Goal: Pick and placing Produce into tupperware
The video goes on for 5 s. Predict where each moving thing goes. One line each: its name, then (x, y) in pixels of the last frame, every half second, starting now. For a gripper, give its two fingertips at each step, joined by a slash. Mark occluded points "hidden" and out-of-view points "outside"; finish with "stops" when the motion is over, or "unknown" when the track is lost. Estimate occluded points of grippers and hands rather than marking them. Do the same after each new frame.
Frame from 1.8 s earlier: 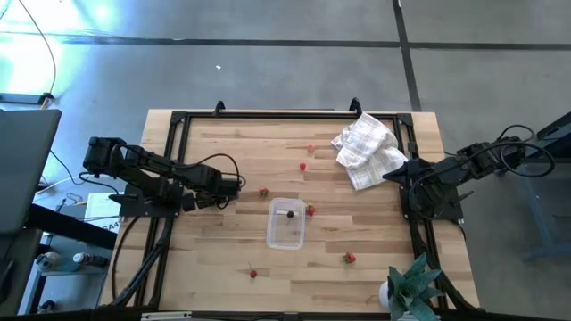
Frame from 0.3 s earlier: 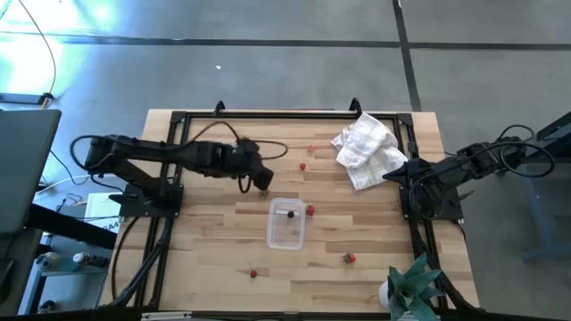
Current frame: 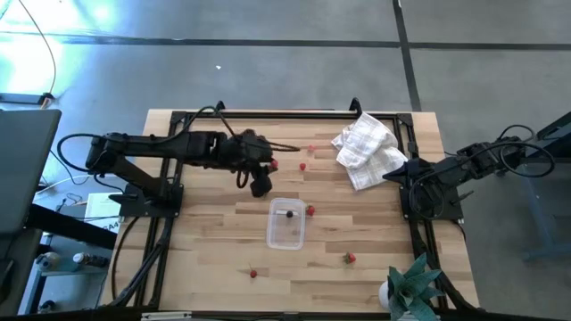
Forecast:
small red strawberry: (274, 164) (287, 191) hidden hidden hidden hidden hidden hidden (281, 214) stops
robot's left gripper: (274, 161)/(277, 168) (289, 188)/(288, 194) (288, 210)/(286, 216) (282, 213)/(280, 219) (283, 211)/(280, 217) (283, 211)/(280, 219) (292, 210)/(289, 217) (277, 193)/(274, 199) (263, 176)/(262, 183) (241, 162)/(244, 168) (267, 177)/(272, 180)

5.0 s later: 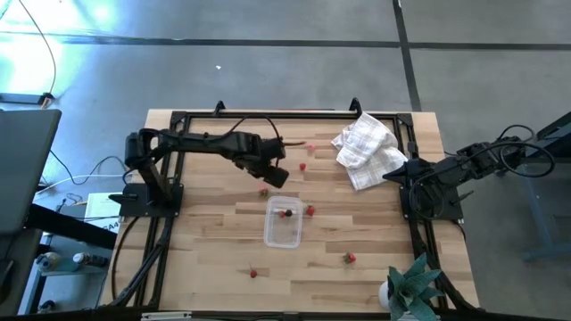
robot's left gripper: (267, 177)/(272, 180) (256, 180)/(263, 181) (261, 188)/(267, 189) (260, 186)/(266, 187) (258, 185)/(268, 186) (258, 190)/(271, 191) (259, 191)/(272, 192) (258, 191)/(268, 192) stops

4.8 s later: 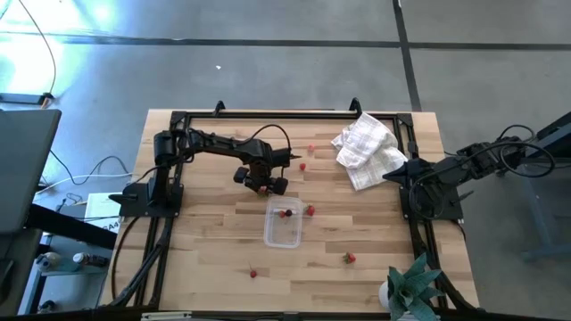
large red strawberry: (262, 190) (262, 190) (263, 189) (272, 183) (292, 173) (291, 190) (286, 215) hidden hidden hidden hidden
robot's left gripper: (258, 192)/(267, 195) (259, 189)/(266, 192) (259, 190)/(266, 193) (263, 184)/(269, 187) (293, 167)/(296, 172) (295, 187)/(295, 196) (288, 214)/(285, 222) (283, 219)/(280, 226) (284, 218)/(280, 225) (281, 220)/(278, 227) (281, 220)/(277, 229)

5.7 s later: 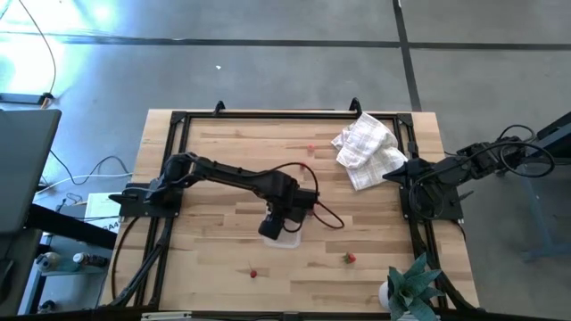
robot's left gripper: (284, 213)/(279, 222) (273, 228)/(267, 236) (256, 265)/(251, 274) (244, 275)/(246, 286) (211, 283)/(216, 290) (240, 273)/(238, 283) (258, 264)/(251, 270) (245, 282)/(236, 284) (255, 276)/(246, 279) stops

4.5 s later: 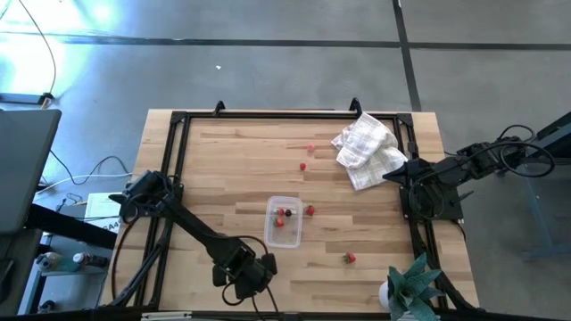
robot's left gripper: (255, 277)/(247, 279) (256, 277)/(248, 278) (259, 272)/(251, 273) (257, 274)/(249, 275) (257, 273)/(249, 274) (258, 273)/(249, 274) (254, 274)/(251, 274) (255, 275)/(251, 275) (265, 270)/(260, 271) (296, 231)/(292, 233) (295, 221)/(292, 223)

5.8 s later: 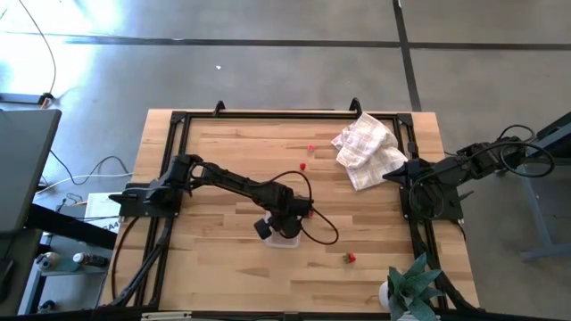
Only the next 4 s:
robot's left gripper: (287, 225)/(284, 227) (290, 221)/(287, 223) (292, 220)/(289, 222) (291, 221)/(287, 223) (290, 218)/(282, 223) (298, 216)/(293, 221) (310, 200)/(308, 205) (312, 163)/(311, 167) (318, 129)/(318, 132)

